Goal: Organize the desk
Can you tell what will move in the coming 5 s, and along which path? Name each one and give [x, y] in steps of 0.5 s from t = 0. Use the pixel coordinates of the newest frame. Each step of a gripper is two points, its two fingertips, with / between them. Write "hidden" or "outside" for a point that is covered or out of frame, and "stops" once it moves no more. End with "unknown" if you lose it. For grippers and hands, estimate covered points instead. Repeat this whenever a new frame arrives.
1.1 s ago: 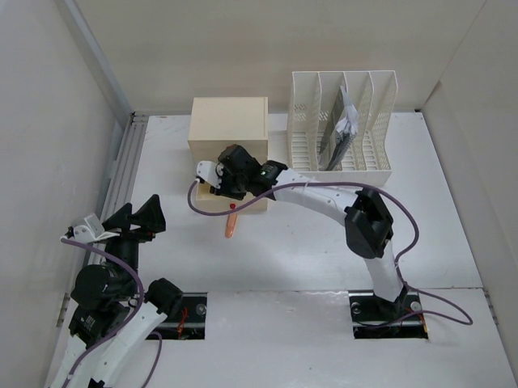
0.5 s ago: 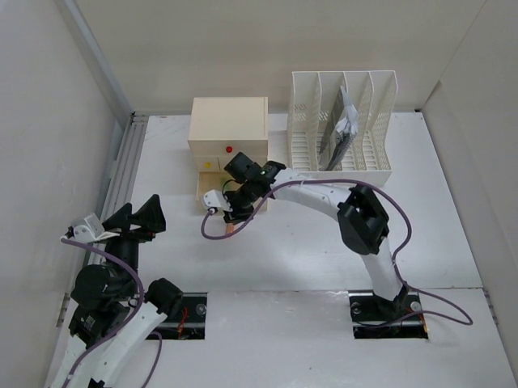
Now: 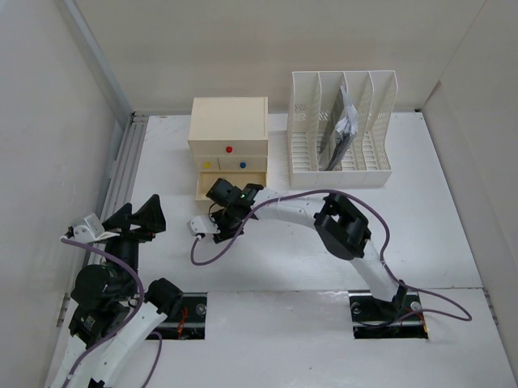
orange highlighter: hidden hidden [231, 231] [231, 231] hidden hidden hidden hidden [238, 188] hidden [240, 181]
cream drawer with red knob: [232, 192] [232, 192] [232, 192] [232, 192] [232, 192] [232, 192] [232, 192] [232, 190] [232, 187] [232, 183] [232, 175]
robot's right gripper: [228, 236]/[223, 226] [227, 233]/[221, 222] [235, 241]/[232, 236] [233, 236]/[231, 231] [220, 185]/[220, 179] [232, 180]/[232, 180] [233, 208]/[233, 208] [241, 205]/[241, 205] [245, 201]/[245, 201] [243, 201]/[243, 201] [246, 177]/[246, 177]

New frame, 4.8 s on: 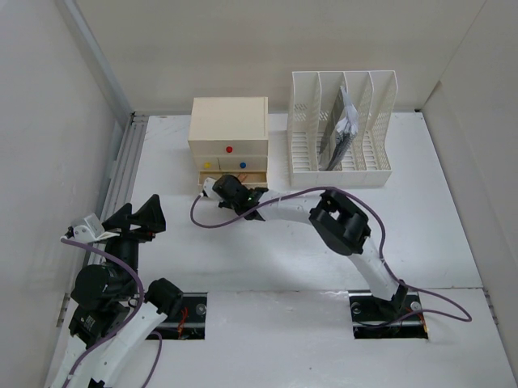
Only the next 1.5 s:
cream drawer with red knob: [232, 179] [232, 168] stops
robot's right gripper: [243, 193]/[243, 193] [246, 175]/[246, 175] [233, 209]/[227, 193] [271, 123]/[293, 99]

